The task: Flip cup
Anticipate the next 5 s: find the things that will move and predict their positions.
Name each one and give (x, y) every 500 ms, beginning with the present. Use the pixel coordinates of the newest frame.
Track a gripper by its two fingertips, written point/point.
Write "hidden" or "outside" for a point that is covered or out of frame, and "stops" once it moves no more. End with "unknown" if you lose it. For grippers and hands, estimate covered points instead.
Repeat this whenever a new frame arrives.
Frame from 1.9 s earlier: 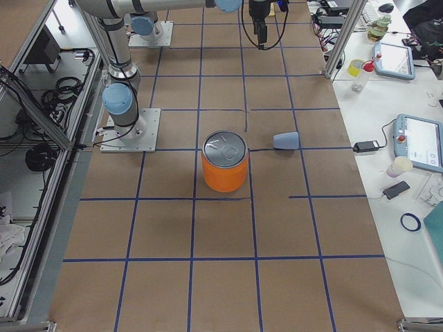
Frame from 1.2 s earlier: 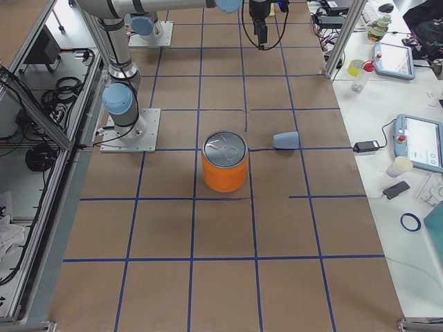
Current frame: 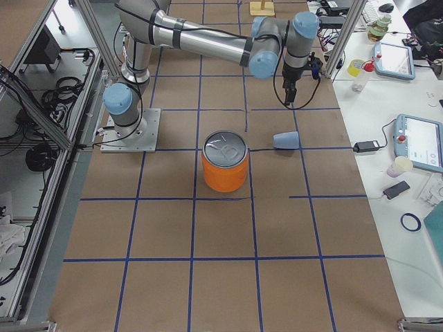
light blue cup: (286, 141) (286, 141) (286, 139) (286, 137) (286, 135) (280, 100) (272, 74) (264, 64) (259, 60) (255, 60) (251, 62)
robot's right gripper: (285, 88)/(286, 104) (288, 121)/(290, 137) (288, 131)/(290, 147) (288, 135)/(290, 150) (288, 131)/(290, 144) (285, 95)/(290, 107) (272, 63)/(277, 74) (263, 57)/(271, 65) (254, 55)/(267, 58) (250, 58)/(264, 56) (243, 63)/(256, 60)

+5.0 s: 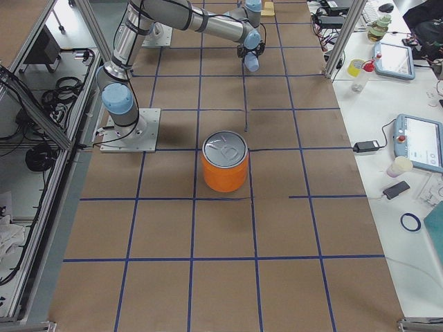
robot's left gripper: outside outside outside outside outside (243, 14)/(245, 11) (243, 35)/(246, 30) (245, 46)/(249, 40) (248, 54)/(252, 48) (248, 57)/(253, 52) (252, 56)/(254, 53)
robot's right gripper: (244, 62)/(256, 60) (242, 63)/(255, 61) (242, 56)/(257, 53) (238, 42)/(255, 41) (228, 36)/(247, 40) (230, 36)/(243, 46) (236, 32)/(239, 45) stops

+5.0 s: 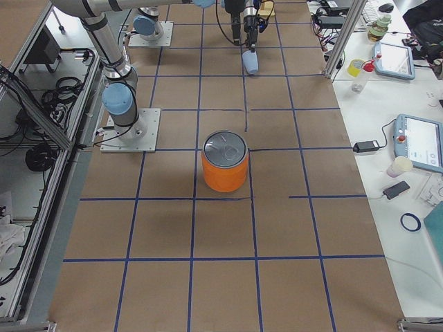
light blue cup: (250, 62) (252, 60) (259, 49) (263, 34) (266, 20) (266, 21) (266, 24) stops
robot's left gripper: (251, 56)/(254, 53) (254, 53)/(254, 52) (261, 43)/(262, 42) (266, 30)/(266, 30) (267, 18)/(267, 18) (266, 20)/(266, 20) (265, 24)/(265, 24) (265, 25)/(265, 29) (263, 15)/(262, 22) outside/(249, 2) outside

